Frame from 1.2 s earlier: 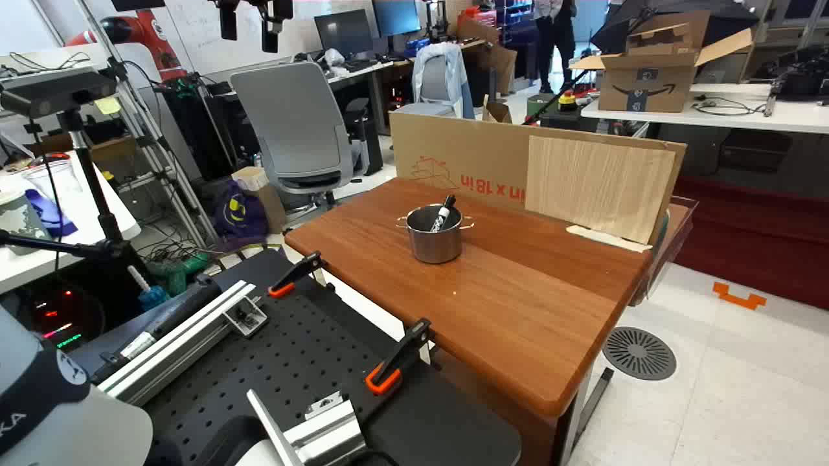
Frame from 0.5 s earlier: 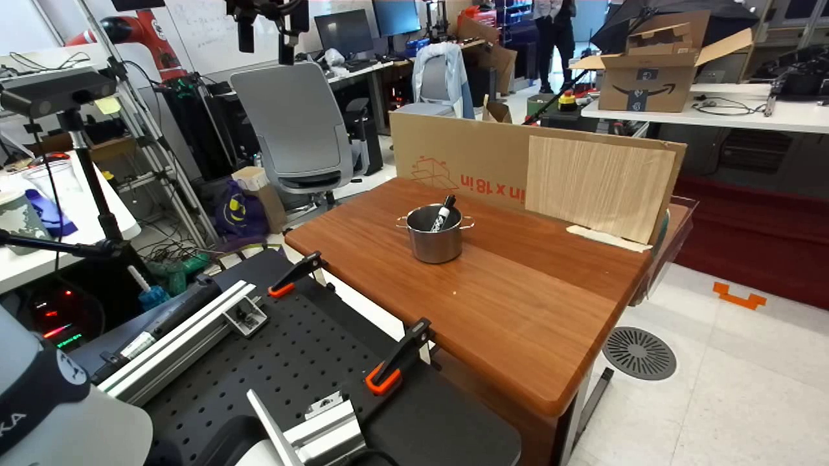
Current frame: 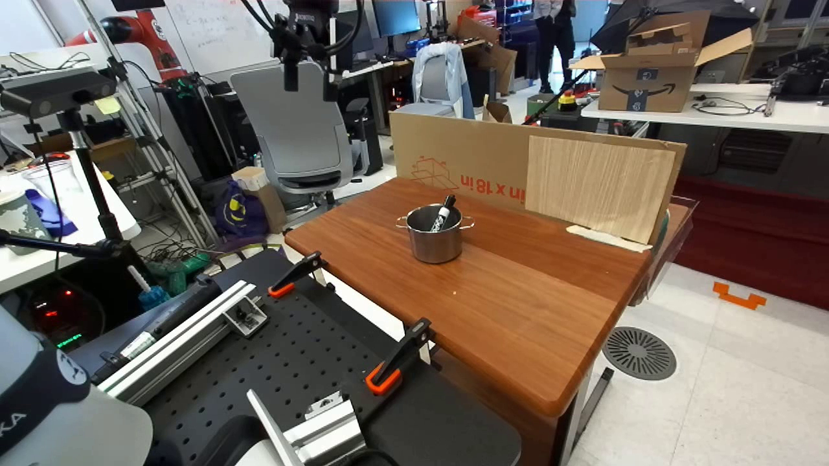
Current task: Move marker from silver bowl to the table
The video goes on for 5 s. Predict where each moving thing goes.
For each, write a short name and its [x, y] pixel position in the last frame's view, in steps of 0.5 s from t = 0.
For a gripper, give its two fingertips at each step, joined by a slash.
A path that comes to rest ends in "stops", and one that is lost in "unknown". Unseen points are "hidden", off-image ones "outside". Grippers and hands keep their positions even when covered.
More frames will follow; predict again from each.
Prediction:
black and white marker: [439, 221] [439, 221] [439, 221] [439, 221] [439, 221] [437, 220] [434, 218] [434, 212] [433, 194] [415, 167] [386, 167]
gripper: [330, 100]/[294, 92] [383, 133]/[347, 123] [425, 162]/[389, 149] [445, 190]/[410, 174] [455, 205]/[420, 188] [454, 207]/[430, 196] [448, 202]/[440, 198] [448, 199]/[441, 196] [451, 169]/[444, 167] [431, 135]/[423, 134] [394, 142]/[386, 140]

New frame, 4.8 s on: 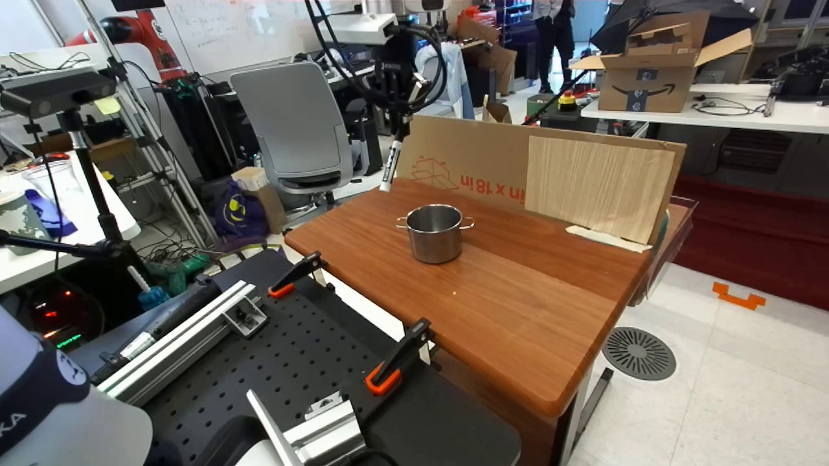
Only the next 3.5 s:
black and white marker: [392, 160] [375, 177] [378, 196] [381, 214] [383, 218] stops
gripper: [406, 135]/[399, 133] [386, 156]/[379, 154] [393, 181]/[386, 179] [398, 198]/[392, 196] [402, 206]/[395, 205] [409, 207]/[392, 203] [416, 200]/[385, 194] [415, 186]/[383, 181]

